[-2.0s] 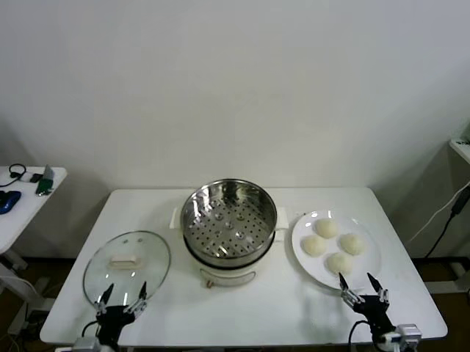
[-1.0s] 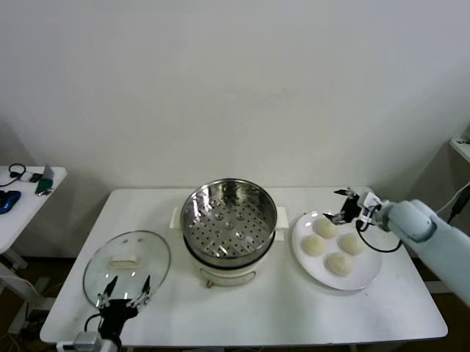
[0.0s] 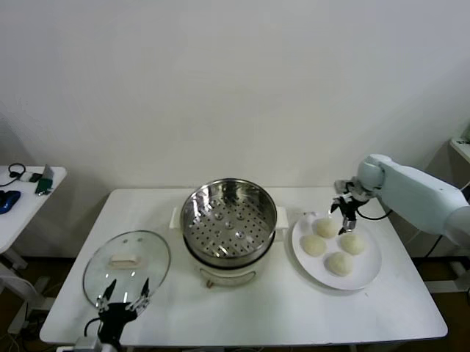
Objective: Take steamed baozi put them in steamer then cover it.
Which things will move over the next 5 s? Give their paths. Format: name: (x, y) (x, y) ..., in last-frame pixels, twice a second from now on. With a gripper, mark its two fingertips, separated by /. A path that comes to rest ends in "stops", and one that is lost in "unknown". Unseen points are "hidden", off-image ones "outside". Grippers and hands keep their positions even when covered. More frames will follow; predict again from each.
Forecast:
white baozi: (326, 227) (324, 225) (321, 221) (292, 174) (250, 183) (234, 200) (229, 207) stops
robot's left gripper: (115, 280)/(147, 279) (115, 282)/(146, 280) (115, 281)/(146, 279) (117, 278)/(149, 277) (117, 275)/(149, 274) (116, 276)/(148, 275) (116, 277)/(148, 276) (121, 275)/(153, 275) (120, 272)/(152, 272) (115, 277)/(148, 276) (114, 279)/(147, 279)
robot's right gripper: (328, 214)/(335, 235) (325, 216)/(330, 236) (322, 208)/(327, 224) (271, 154)/(285, 170) (231, 186)/(253, 192) (225, 202)/(245, 205) (219, 203)/(243, 208) (256, 176)/(281, 191) (322, 202)/(334, 227) (323, 226)/(330, 250) (316, 232)/(320, 255)

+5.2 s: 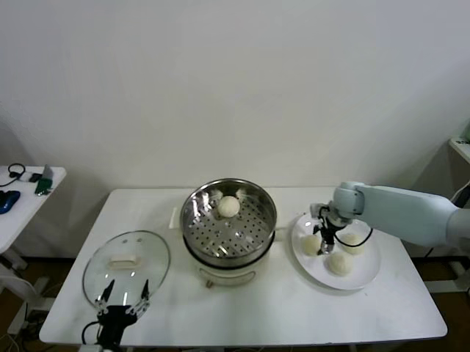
white baozi: (312, 245) (286, 228) (259, 211) (233, 194) (209, 214) (203, 222) stops
white baozi: (339, 263) (339, 263) (339, 263) (339, 263) (339, 263) (339, 263) (339, 263) (339, 263) (339, 263) (338, 258) (334, 246)
robot's left gripper: (113, 280)/(146, 279) (113, 279)/(146, 278) (115, 277)/(148, 276) (114, 274)/(147, 274) (113, 275)/(146, 274) (114, 274)/(147, 274) (118, 271)/(151, 272) (118, 270)/(151, 270) (117, 273)/(150, 273) stops
robot's right gripper: (314, 235)/(317, 253) (318, 221)/(320, 236) (285, 171)/(289, 188) (226, 192)/(231, 209) (209, 210)/(213, 226) (207, 207)/(213, 230) (267, 187)/(277, 213) (339, 221)/(349, 248) (341, 244)/(350, 271) (336, 248)/(343, 272) (333, 249)/(339, 267)

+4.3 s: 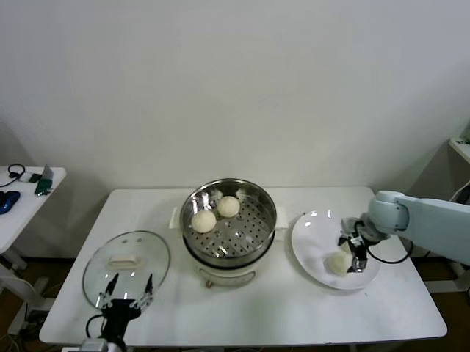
white baozi: (339, 263) (336, 251) (332, 238) (302, 238) (267, 241) (231, 244) stops
robot's right gripper: (339, 246)/(347, 272) (335, 252)/(341, 271) (328, 227)/(336, 244) (273, 180)/(289, 194) (231, 223)/(252, 228) (220, 242)/(241, 243) (215, 237)/(245, 240) (281, 185)/(308, 201) (352, 200)/(368, 224) (359, 221)/(370, 245) (352, 229)/(361, 253)

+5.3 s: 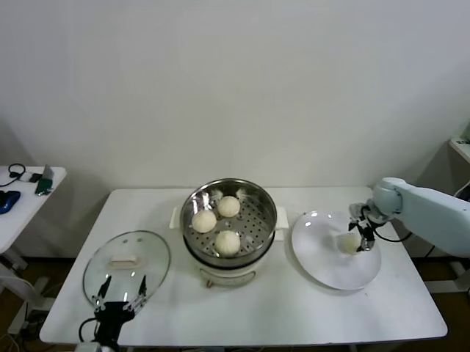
white baozi: (350, 243) (339, 223) (329, 204) (291, 202) (254, 208) (251, 221) stops
robot's left gripper: (110, 276)/(144, 275) (111, 276)/(144, 276) (112, 274)/(145, 274) (113, 271)/(147, 271) (109, 269)/(143, 269) (107, 270)/(141, 269) (107, 268)/(141, 267) (105, 264)/(139, 264) (109, 257)/(143, 259) (105, 253)/(140, 256) (83, 251)/(119, 258)
robot's right gripper: (350, 231)/(358, 251) (349, 228)/(356, 246) (330, 196)/(336, 213) (273, 174)/(281, 193) (252, 201)/(261, 219) (249, 212)/(259, 229) (245, 199)/(258, 223) (247, 145)/(243, 172) (308, 129)/(286, 147) (353, 178)/(326, 185) (370, 231)/(342, 233)

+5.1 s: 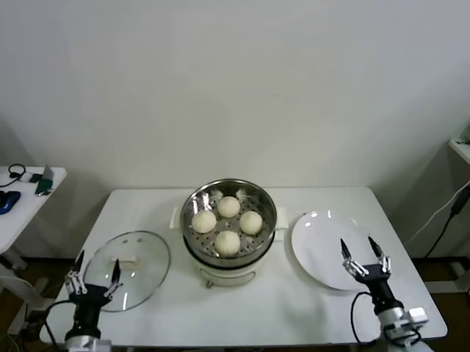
glass lid with white handle: (126, 271) (126, 271) (126, 271) (126, 271) (125, 271) (112, 258) (113, 221) (165, 209) (203, 210) (236, 213) (234, 215)
robot's left gripper: (84, 251)/(118, 260) (106, 255)/(123, 270) (116, 249)/(126, 264) (114, 243)/(121, 255) (121, 249)/(122, 253) (108, 241)/(109, 242) (93, 198)/(94, 199) (157, 180)/(158, 182) (207, 180)/(207, 182) (229, 184)/(229, 186) (222, 191)/(223, 193)
robot's right gripper: (370, 239)/(342, 240) (363, 260)/(335, 262) (364, 268)/(336, 269) (365, 272)/(336, 272) (363, 273)/(334, 273) (367, 274)/(337, 273) (370, 274)/(340, 273) (368, 268)/(338, 269) stops

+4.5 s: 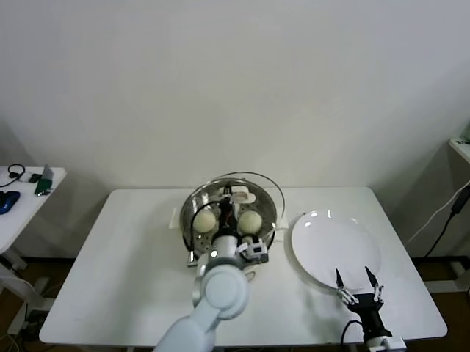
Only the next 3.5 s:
glass lid with white handle: (236, 213) (234, 215) (231, 217) stops
robot's left gripper: (229, 184)/(229, 186) (222, 191)/(223, 193) (220, 194)/(220, 195) (222, 195)/(222, 199) (222, 189)/(227, 206) (187, 199)/(207, 219) (136, 220)/(168, 229) (115, 241)/(147, 242)
robot's right gripper: (366, 266)/(337, 268) (365, 265)/(336, 267) (364, 265)/(335, 267) (363, 266)/(334, 267) (363, 265)/(334, 266) (359, 261)/(330, 263) stops

